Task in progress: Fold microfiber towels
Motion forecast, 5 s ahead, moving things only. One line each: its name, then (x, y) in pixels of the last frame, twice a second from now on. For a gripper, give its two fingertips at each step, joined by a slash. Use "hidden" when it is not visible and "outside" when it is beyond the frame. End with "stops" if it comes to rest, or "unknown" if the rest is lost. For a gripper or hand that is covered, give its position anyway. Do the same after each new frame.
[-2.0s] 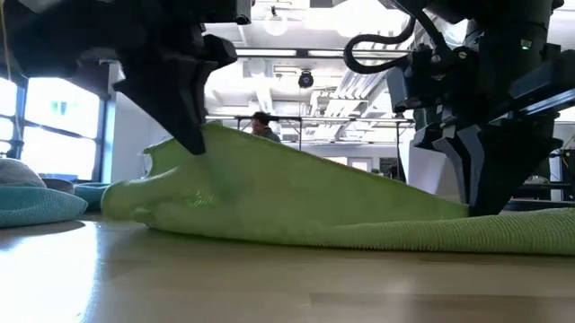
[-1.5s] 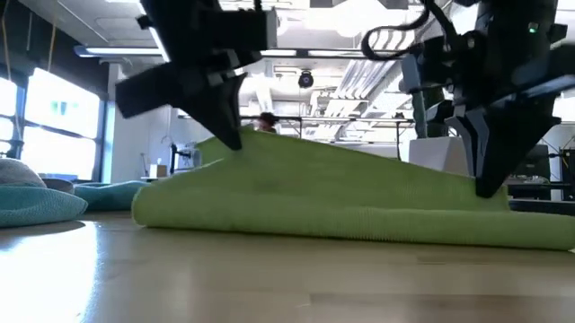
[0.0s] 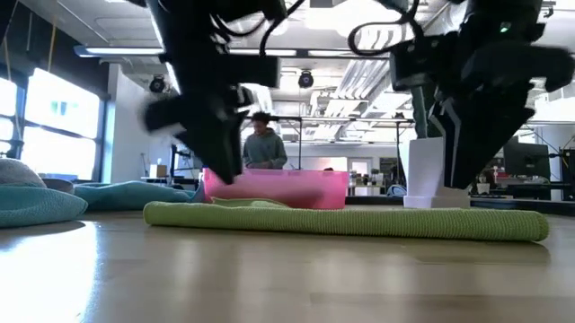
green microfiber towel: (346, 220) (323, 222) (301, 225) (287, 226) (287, 227) (287, 227) (325, 226) (388, 223) (440, 206) (447, 189) (413, 186)
robot's left gripper: (235, 177)/(226, 185) (185, 227)/(173, 232) (184, 204)/(168, 200) (174, 207)/(162, 214) (147, 243)/(136, 253) (141, 244)/(133, 254) (150, 244)/(142, 253) (172, 193)/(163, 195) (119, 181)/(96, 180) (115, 175)/(85, 175) (156, 159)/(134, 165)
robot's right gripper: (457, 189)/(450, 188) (458, 174)/(451, 173) (462, 179)/(461, 175) (474, 223)/(476, 222) (467, 187)/(477, 202) (435, 218)/(456, 236) (428, 218)/(443, 234) (461, 226)/(462, 227) (516, 167)/(516, 167) (436, 131)/(436, 131) (376, 146)/(377, 146)

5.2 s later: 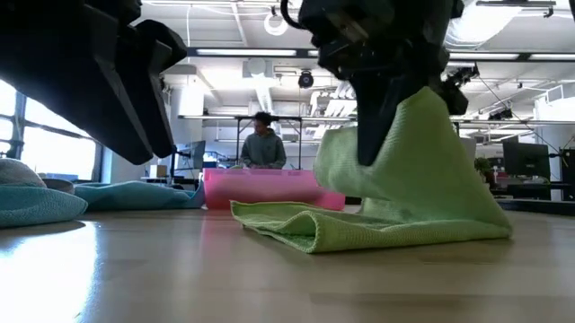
green microfiber towel: (395, 187) (350, 184) (321, 185) (302, 187) (284, 191) (265, 206) (250, 218) (250, 219) (250, 219) stops
robot's left gripper: (164, 156)/(143, 162) (183, 180)/(173, 191) (200, 207)/(193, 219) (196, 218)/(190, 230) (194, 219)/(188, 231) (190, 222)/(182, 234) (170, 163)/(161, 164) (166, 170)/(166, 165) (172, 202)/(181, 193) (151, 225)/(158, 214) (155, 221)/(156, 218)
robot's right gripper: (365, 166)/(367, 167) (324, 155)/(327, 156) (290, 135)/(295, 139) (260, 132)/(265, 136) (237, 148)/(242, 153) (214, 80)/(238, 118) (333, 151)/(324, 156) (348, 157)/(328, 151) (409, 172)/(377, 164) stops

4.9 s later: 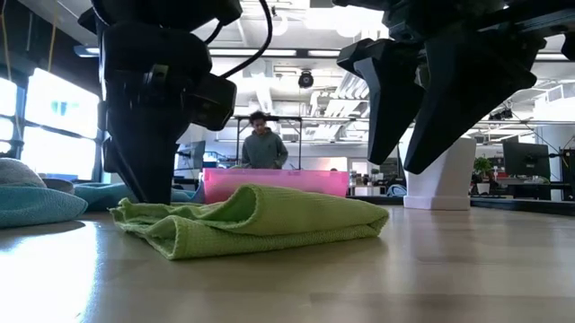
green microfiber towel: (256, 222) (246, 219) (247, 218) (241, 220) (244, 222) (244, 223) (239, 223) (217, 218) (193, 214) (200, 213) (209, 214)
robot's left gripper: (154, 222)/(157, 217) (158, 194)/(158, 194) (160, 188)/(160, 188) (159, 188)/(159, 186) (163, 193)/(167, 182) (142, 230)/(145, 223) (145, 219)/(145, 219) (141, 190)/(141, 190) (143, 183)/(143, 183) (157, 190)/(157, 190) (159, 221)/(159, 221)
robot's right gripper: (410, 172)/(377, 164) (409, 172)/(377, 165) (410, 173)/(378, 165) (411, 173)/(379, 165) (411, 173)/(379, 165) (416, 176)/(385, 168) (418, 176)/(386, 168) (420, 177)/(388, 169) (420, 177)/(389, 169) (326, 134)/(309, 129) (275, 174)/(263, 165)

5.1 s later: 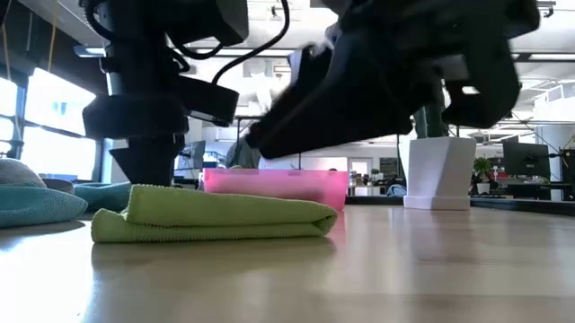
green microfiber towel: (210, 214) (238, 218) (247, 217) (255, 217) (264, 216) (274, 216) (284, 215) (341, 180) (325, 135) (291, 119) (289, 141)
robot's left gripper: (160, 223)/(160, 223) (165, 226)/(165, 226) (164, 228)/(164, 228) (156, 229)/(156, 229) (176, 224)/(172, 224) (215, 192)/(212, 189) (137, 219)/(131, 218) (83, 187)/(70, 186) (62, 137)/(41, 122) (99, 138)/(80, 129) (126, 130)/(114, 123)
robot's right gripper: (259, 154)/(247, 145) (203, 206)/(196, 179) (176, 251)/(178, 215) (212, 259)/(212, 257) (282, 253)/(281, 252) (293, 262)/(292, 260) (298, 266)/(297, 264) (311, 180)/(311, 180) (300, 97)/(300, 97) (286, 91)/(286, 91) (286, 115)/(286, 115)

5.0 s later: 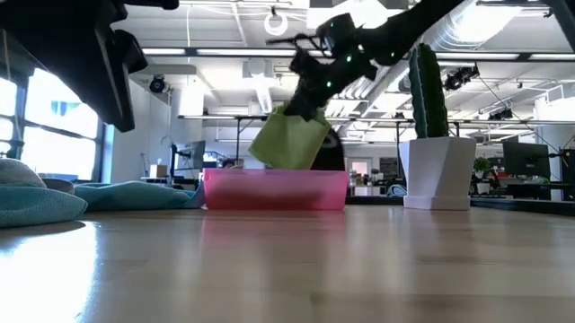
green microfiber towel: (289, 141) (285, 149) (281, 158) (279, 158) (285, 153) (289, 161) (281, 171) (277, 177) stops
blue microfiber towel: (31, 206) (31, 206) (31, 206) (31, 206) (31, 206) (31, 206) (31, 206) (31, 206) (31, 206) (31, 206) (50, 212)
robot's left gripper: (126, 130)/(114, 123) (140, 102)/(129, 93) (140, 100)/(130, 92) (140, 101)/(129, 93) (139, 102)/(127, 94) (141, 102)/(129, 95) (141, 101)/(130, 94) (141, 101)/(129, 94) (109, 119)/(99, 117) outside outside
robot's right gripper: (286, 115)/(286, 115) (272, 141)/(272, 141) (261, 149)/(261, 149) (263, 143)/(263, 143) (286, 109)/(286, 108) (270, 148)/(270, 148) (256, 170)/(256, 170) (252, 171)/(254, 168) (250, 112)/(251, 116) (301, 68)/(290, 80) (369, 34)/(348, 44)

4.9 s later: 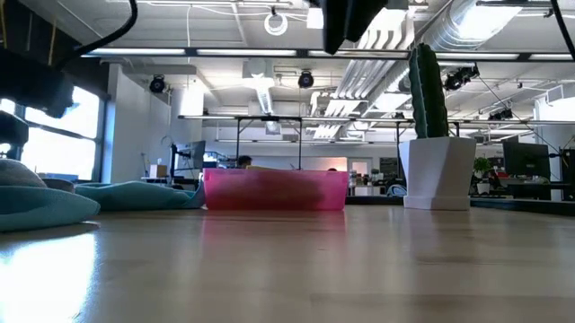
blue microfiber towel: (39, 208) (83, 224) (123, 231) (148, 233) (178, 235) (402, 221) (416, 220) (415, 220) (412, 216) (402, 191) (391, 166)
gray microfiber towel: (20, 186) hidden hidden (25, 195) (29, 194) (32, 196) stops
robot's left gripper: outside (148, 216)/(136, 210) (319, 123)/(320, 115) (98, 150)/(77, 146) (130, 224)/(116, 230) (306, 194)/(311, 193) (283, 129)/(276, 111) (289, 82)/(270, 57) (281, 67)/(252, 33) (308, 66)/(287, 50) (337, 38)/(324, 20)
robot's right gripper: (350, 44)/(331, 55) (409, 13)/(393, 15) (423, 0)/outside (389, 73)/(387, 77) (322, 93)/(320, 104) (364, 129)/(358, 144) (439, 109)/(423, 136) (539, 229)/(481, 222) (498, 277)/(461, 254) (431, 210)/(430, 210) (371, 97)/(371, 97)

